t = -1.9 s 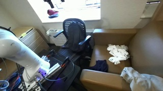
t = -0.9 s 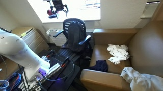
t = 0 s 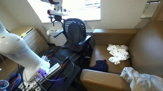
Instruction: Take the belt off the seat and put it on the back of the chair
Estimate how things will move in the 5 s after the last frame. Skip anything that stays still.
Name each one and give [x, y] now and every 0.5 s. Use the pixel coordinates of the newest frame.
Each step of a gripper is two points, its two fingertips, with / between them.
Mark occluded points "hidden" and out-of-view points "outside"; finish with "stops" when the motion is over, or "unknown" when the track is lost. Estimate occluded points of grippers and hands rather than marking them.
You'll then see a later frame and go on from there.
gripper: [62, 27]/[54, 26] [56, 31]/[49, 29] [57, 33]/[50, 34] [60, 38]/[55, 40] [62, 38]/[58, 41] [64, 39]/[61, 42] [63, 38]/[62, 41] [63, 39]/[63, 42] [62, 43]/[61, 45] stops

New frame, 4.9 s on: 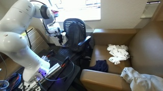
gripper: [62, 43]/[61, 45] [57, 47]/[56, 49] [56, 49]/[55, 51] [59, 49]/[59, 51] [61, 48]/[60, 50] [63, 47]/[61, 50] [63, 45]/[61, 48] [64, 46]/[61, 48] [62, 46]/[61, 48] [61, 45]/[60, 47] [54, 44]/[53, 44]

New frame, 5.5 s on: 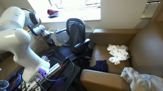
gripper: [54, 43]/[53, 44] [56, 41]/[55, 43] [57, 42]/[56, 44] [58, 42]/[56, 44] [57, 41]/[55, 43] [57, 41]/[55, 44] [59, 44]/[58, 46] [59, 43]/[58, 45] [60, 44]/[59, 46] [63, 46]/[61, 48] [63, 45]/[62, 48]

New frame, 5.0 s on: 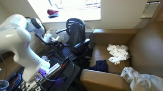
brown leather belt: [70, 49] [70, 49] [70, 49] [70, 49] [70, 49] [70, 49] [70, 49] [68, 48] [67, 46] [61, 43] [57, 38]
black backpack: [77, 38] [77, 38] [77, 38] [77, 38] [77, 38] [77, 38] [77, 38] [76, 38] [75, 38] [73, 38] [71, 39]
gripper: [63, 45]/[62, 48] [60, 44]/[59, 47] [59, 43]/[59, 47] [63, 41]/[64, 44] [62, 42]/[62, 45] [62, 43]/[63, 46] [63, 44]/[63, 46] [64, 44]/[64, 45] [63, 43]/[63, 43] [55, 38]/[55, 38] [50, 33]/[50, 33]

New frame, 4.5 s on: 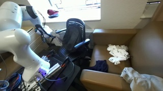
brown leather belt: [61, 42] [56, 38] [54, 36] [53, 35] [48, 33] [45, 31] [44, 29] [42, 23] [58, 21] [60, 17] [69, 6]
gripper: [55, 38]/[55, 38] [50, 33]/[50, 33] [48, 28]/[48, 28] [45, 23]/[45, 24] [38, 15]/[38, 15] [33, 10]/[33, 10] [32, 9]/[32, 9] outside outside outside outside

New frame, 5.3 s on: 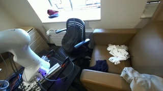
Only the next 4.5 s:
brown leather belt: [73, 9] [80, 9] [81, 7] [86, 5] [90, 4] [82, 4] [77, 5] [77, 6] [74, 10] [72, 13]

